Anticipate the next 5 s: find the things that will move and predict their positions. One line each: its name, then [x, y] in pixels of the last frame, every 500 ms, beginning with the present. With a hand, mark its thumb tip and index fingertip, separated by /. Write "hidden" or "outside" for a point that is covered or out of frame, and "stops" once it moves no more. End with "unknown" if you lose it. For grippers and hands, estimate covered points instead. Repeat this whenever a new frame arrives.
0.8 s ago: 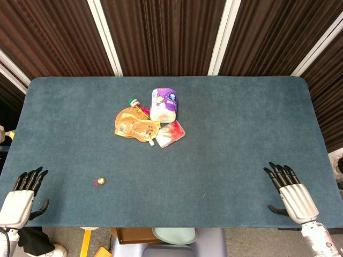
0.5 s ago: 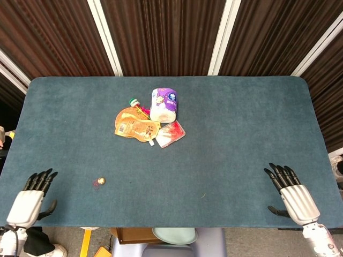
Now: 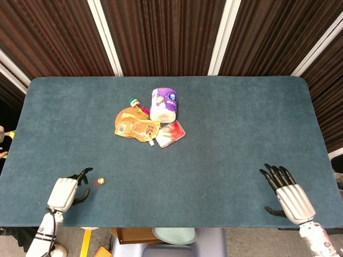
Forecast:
left robot hand: [89, 189]/[92, 169] [95, 185]/[97, 173] [100, 182]/[101, 176] [100, 181]/[101, 177] [99, 181]/[100, 178] [99, 180]/[100, 178] [99, 180]/[99, 177] [98, 178]/[98, 176] stops

